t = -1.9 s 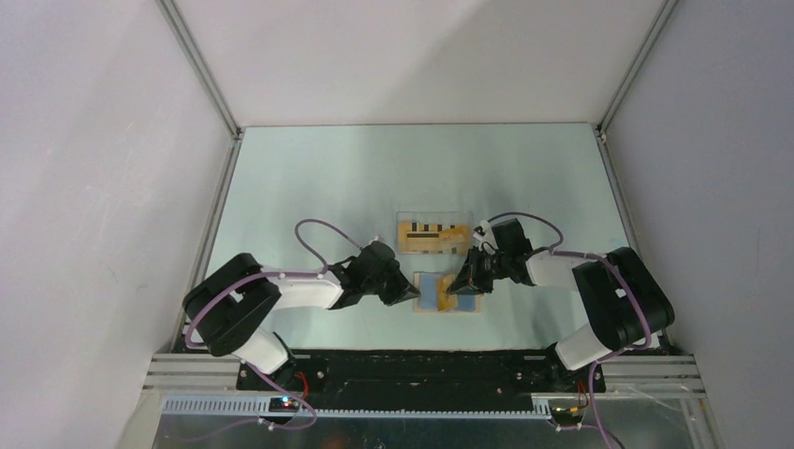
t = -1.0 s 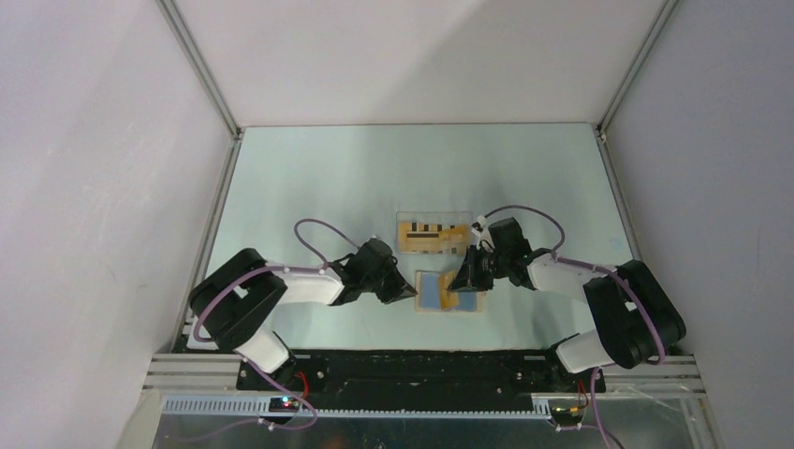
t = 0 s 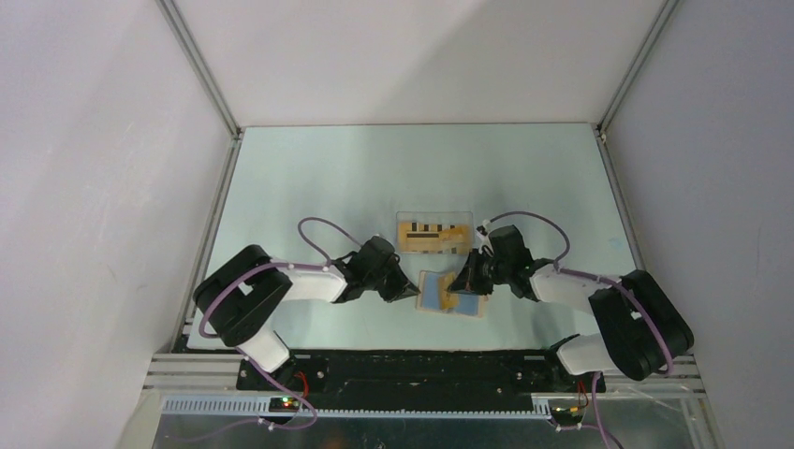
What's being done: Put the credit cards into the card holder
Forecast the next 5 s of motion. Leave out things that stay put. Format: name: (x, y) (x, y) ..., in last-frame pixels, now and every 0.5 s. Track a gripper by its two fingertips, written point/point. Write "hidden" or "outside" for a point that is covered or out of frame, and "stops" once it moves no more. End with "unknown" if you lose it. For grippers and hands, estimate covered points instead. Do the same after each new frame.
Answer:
robot's right gripper: (450, 289)/(450, 289) (453, 288)/(453, 288) (457, 287)/(457, 287) (454, 287)/(454, 287) (454, 290)/(454, 290) (444, 291)/(458, 296) (436, 290)/(456, 297) (426, 295)/(448, 303) (420, 301)/(442, 309) (426, 301)/(454, 302) (436, 299)/(465, 298)

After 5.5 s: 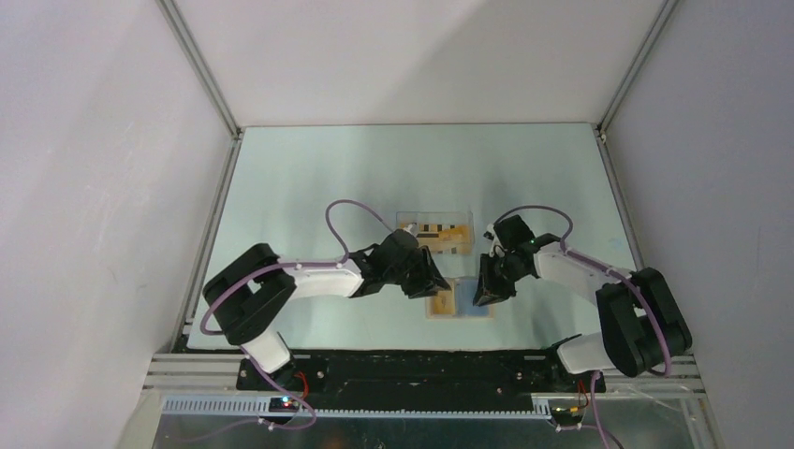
tan card holder with blue sleeves: (459, 298) (459, 298) (458, 298) (457, 301) (457, 304) (455, 307) (449, 309) (447, 310) stops
orange credit card: (442, 298) (442, 298) (442, 298) (446, 306) (452, 316) (458, 320) (457, 322) (457, 322) (457, 321) (458, 320) (456, 314)
robot's left gripper: (438, 291)/(449, 287) (448, 276)/(459, 274) (440, 274)/(451, 273) (437, 280)/(444, 279) (434, 302)/(439, 301) (443, 325)/(446, 325) (462, 315)/(468, 315) (424, 280)/(438, 278) (410, 276)/(426, 274) (418, 275)/(418, 275) (398, 286)/(405, 283)
robot's right gripper: (474, 303)/(477, 304) (475, 302)/(478, 302) (479, 324)/(479, 324) (478, 327)/(478, 327) (477, 315)/(477, 315) (475, 291)/(475, 291) (459, 289)/(459, 289) (476, 283)/(476, 283) (485, 292)/(485, 292) (483, 290)/(483, 290) (463, 258)/(476, 261)

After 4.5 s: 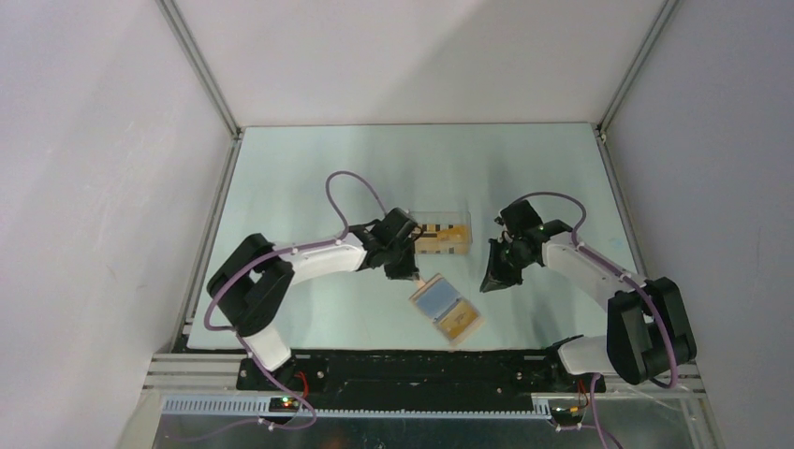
orange credit card with black stripe: (421, 241) (421, 241) (421, 241) (421, 241) (421, 241) (421, 241) (421, 241) (422, 236) (423, 234) (416, 250) (407, 269)
robot's left gripper: (417, 277)/(417, 277) (396, 285)/(408, 281) (387, 217)/(406, 211) (400, 219)/(414, 215) (403, 233)/(417, 231) (403, 238)/(415, 236) (409, 239)/(416, 238) (417, 226)/(423, 225) (420, 233)/(420, 233) (412, 201)/(412, 201) (399, 264)/(399, 264)
robot's right gripper: (482, 289)/(482, 289) (461, 254)/(475, 258) (445, 216)/(448, 217) (444, 231)/(444, 231) (444, 238)/(444, 238) (443, 238)/(443, 238) (439, 239)/(439, 239) (438, 241)/(438, 241) (437, 240)/(437, 240) (437, 207)/(458, 207) (444, 235)/(467, 228)

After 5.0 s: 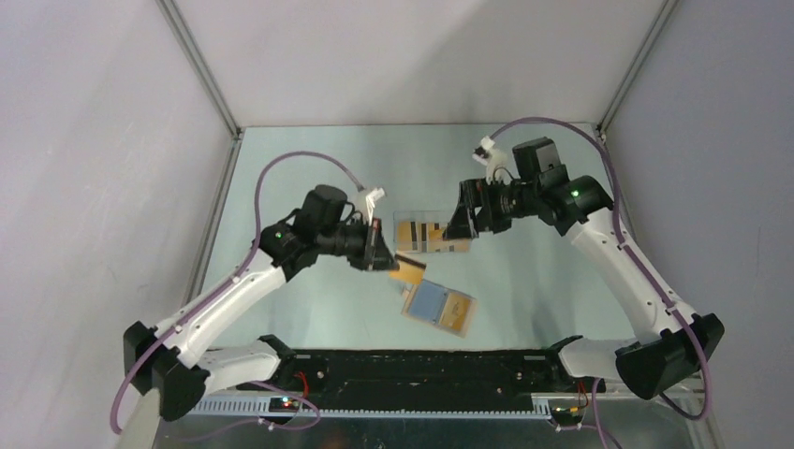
tan card holder with blue sleeves: (439, 305) (439, 305) (439, 305) (439, 305) (439, 305) (439, 305) (449, 307) (458, 308) stops
orange credit card: (455, 311) (455, 311) (455, 311) (455, 311) (455, 311) (455, 311) (467, 312) (476, 310) stops
orange credit card with black stripe: (407, 269) (414, 320) (411, 327) (413, 322) (419, 308) (450, 297) (462, 307) stops
robot's left gripper: (399, 266)/(399, 266) (404, 319)/(404, 319) (403, 321)/(403, 321) (402, 318)/(402, 318) (397, 281)/(412, 293) (380, 290)/(400, 284) (409, 305)/(427, 299) (422, 313)/(440, 307) (423, 304)/(432, 301) stops
robot's right gripper: (444, 236)/(466, 230) (425, 321)/(428, 317) (414, 324)/(415, 322) (412, 323)/(412, 323) (417, 314)/(417, 314) (458, 290)/(458, 290) (467, 307)/(467, 307) stops

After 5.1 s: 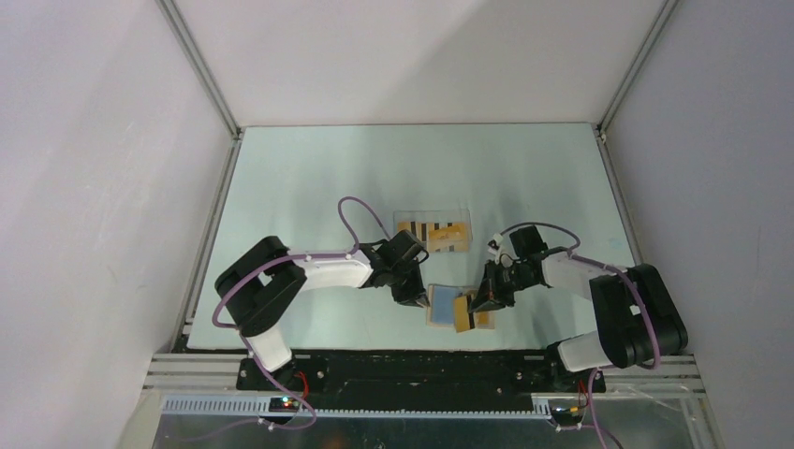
orange credit card: (478, 309) (478, 305) (479, 302) (477, 299) (476, 299) (478, 301) (479, 301) (475, 301) (469, 300) (464, 299) hidden
orange credit card with black stripe: (464, 313) (464, 304) (461, 300) (451, 301) (443, 303) (445, 304) (445, 304) (443, 304) (441, 304) (440, 304) hidden
robot's right gripper: (469, 310)/(469, 310) (468, 296)/(468, 296) (465, 297)/(465, 297) (453, 298)/(453, 298) (441, 300)/(449, 302) (443, 302)/(467, 303) (477, 278)/(503, 288) (473, 287)/(493, 300) (458, 290)/(477, 300) (460, 284)/(478, 293) (456, 279)/(471, 287)

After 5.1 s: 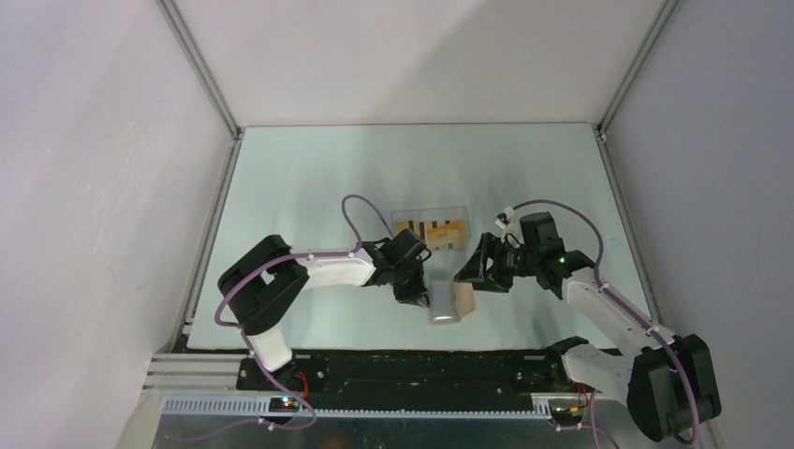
tan card holder with blue sleeves: (452, 301) (461, 304) (462, 304) (462, 304) (462, 305) (458, 309) (445, 310) (444, 309) (444, 308) (430, 308) (432, 306)
robot's left gripper: (428, 303)/(428, 303) (428, 303)/(428, 303) (428, 303)/(428, 303) (428, 303)/(428, 303) (429, 303)/(429, 303) (428, 303)/(428, 303) (429, 303)/(429, 303) (414, 297)/(424, 294) (402, 289)/(416, 284) (407, 288)/(417, 284) (404, 295)/(413, 291)
robot's right gripper: (455, 279)/(469, 286) (448, 286)/(463, 292) (480, 277)/(498, 288) (474, 264)/(491, 273) (467, 274)/(481, 283) (463, 278)/(475, 288) (440, 292)/(455, 300) (436, 290)/(448, 296) (447, 300)/(450, 301) (431, 299)/(433, 300) (435, 287)/(440, 287)

